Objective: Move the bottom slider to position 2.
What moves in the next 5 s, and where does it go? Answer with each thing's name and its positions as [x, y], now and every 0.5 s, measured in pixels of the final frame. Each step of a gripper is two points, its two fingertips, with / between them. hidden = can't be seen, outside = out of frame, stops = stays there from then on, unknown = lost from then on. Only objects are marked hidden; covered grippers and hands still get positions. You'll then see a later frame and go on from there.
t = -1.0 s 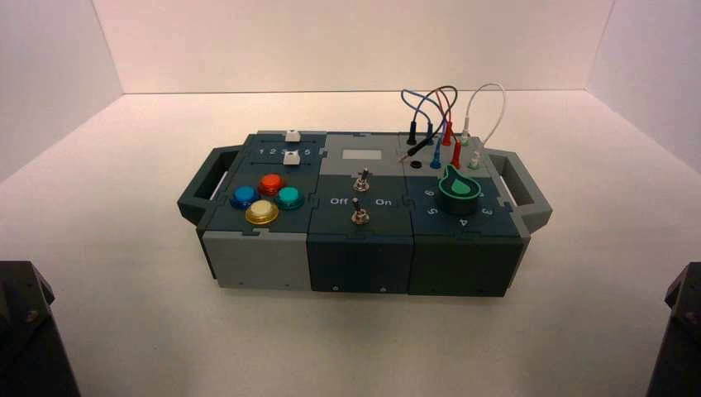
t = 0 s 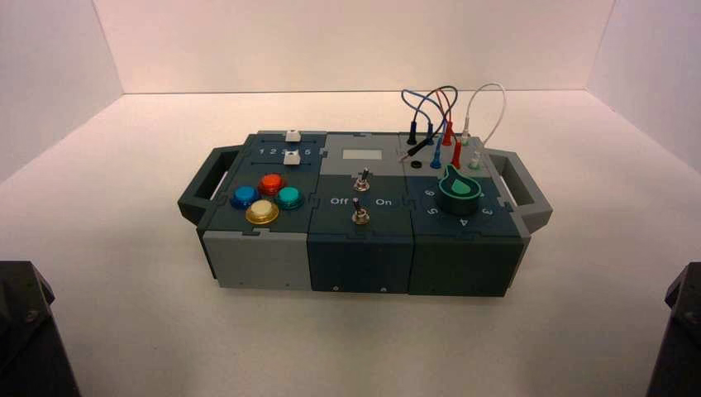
white slider knob: [291, 158] [291, 158] [291, 158] [291, 158] [291, 158] [289, 158] [284, 158] [276, 158] [268, 157] stops
robot's left gripper: outside outside [134, 19]/[134, 19] [145, 52]/[146, 52] stops
robot's right gripper: outside [440, 22]/[440, 22] [345, 87]/[345, 87] [309, 140]/[309, 140] [304, 160]/[304, 160] [301, 161]/[302, 161] [296, 160]/[296, 160] [289, 159]/[290, 159] [280, 159]/[280, 159] [282, 162]/[282, 162] [299, 149]/[300, 149]

